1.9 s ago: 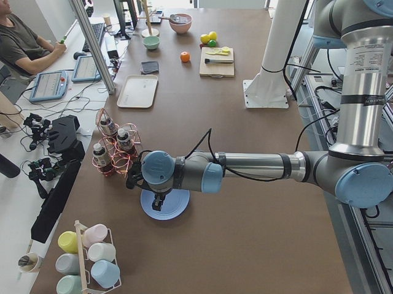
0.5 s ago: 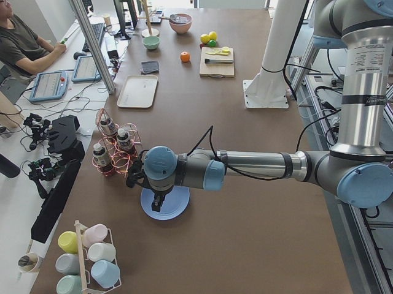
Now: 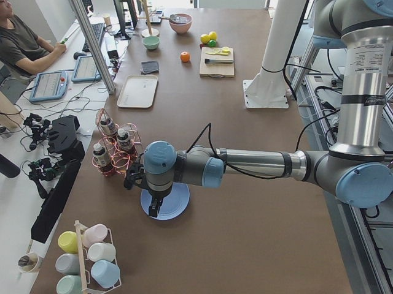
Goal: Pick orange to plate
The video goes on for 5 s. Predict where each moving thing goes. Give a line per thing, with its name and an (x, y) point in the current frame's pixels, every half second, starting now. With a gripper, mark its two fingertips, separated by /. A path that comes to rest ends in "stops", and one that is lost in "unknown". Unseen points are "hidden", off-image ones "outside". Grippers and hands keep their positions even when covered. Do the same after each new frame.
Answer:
blue plate: (165, 197) (165, 197) (165, 197) (165, 197) (165, 197) (165, 197) (165, 197) (165, 197) (165, 197) (165, 197) (167, 188)
robot's left gripper: (157, 212)/(165, 190) (165, 219)/(171, 197) (167, 221)/(173, 198) (167, 219)/(173, 196) (169, 218)/(175, 196) (171, 223)/(177, 201) (172, 230)/(177, 209) (168, 228)/(173, 208) (167, 226)/(172, 207) (170, 226)/(174, 209) (172, 222)/(174, 216)
robot's right gripper: (191, 3)/outside (191, 3)/outside (192, 4)/outside (192, 4)/outside (192, 4)/outside (193, 6)/(192, 1) (193, 8)/(191, 4) (193, 10)/(191, 6) (195, 11)/(192, 7) stops

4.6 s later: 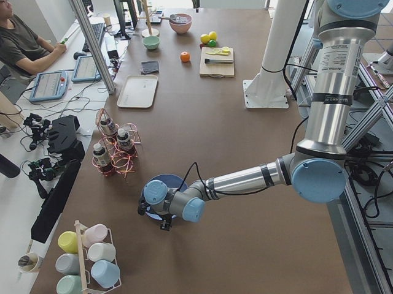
blue plate: (165, 197) (167, 184) (170, 169) (173, 134) (187, 113) (200, 93) (201, 92) stops
orange: (185, 56) (185, 56) (185, 56) (185, 56) (185, 56) (185, 56) (185, 56) (185, 57) (188, 63) (190, 68) (195, 75)
robot's left gripper: (170, 225)/(174, 210) (172, 219)/(173, 216) (168, 190)/(169, 189) (178, 141)/(178, 141) (196, 109)/(195, 109) (206, 104)/(206, 103) (208, 102)/(208, 101) (210, 103)/(209, 102) (210, 103)/(208, 98) (200, 106)/(196, 96) (187, 121)/(184, 111)
robot's right gripper: (197, 12)/(194, 8) (197, 12)/(194, 9) (196, 11)/(193, 7) (193, 17)/(191, 13) (190, 35)/(188, 30) (188, 54)/(187, 48) (185, 57)/(183, 50) (185, 58)/(183, 51) (185, 59)/(183, 53) (186, 64)/(185, 59) (200, 84)/(200, 78)

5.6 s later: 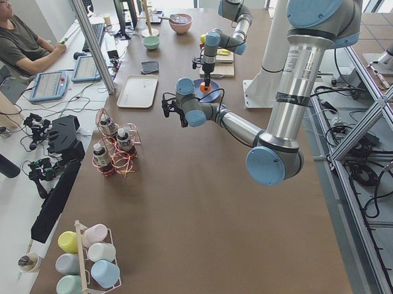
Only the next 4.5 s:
robot's left gripper: (183, 125)/(181, 115) (183, 126)/(181, 115) (183, 128)/(180, 116) (175, 150)/(176, 137) (165, 199)/(170, 181) (163, 211)/(169, 192) (161, 219)/(169, 198) (158, 211)/(166, 189) stops
robot's right gripper: (205, 90)/(204, 84) (206, 91)/(205, 84) (201, 81)/(201, 74) (188, 46)/(186, 41) (190, 14)/(186, 10) (193, 5)/(189, 1) stops

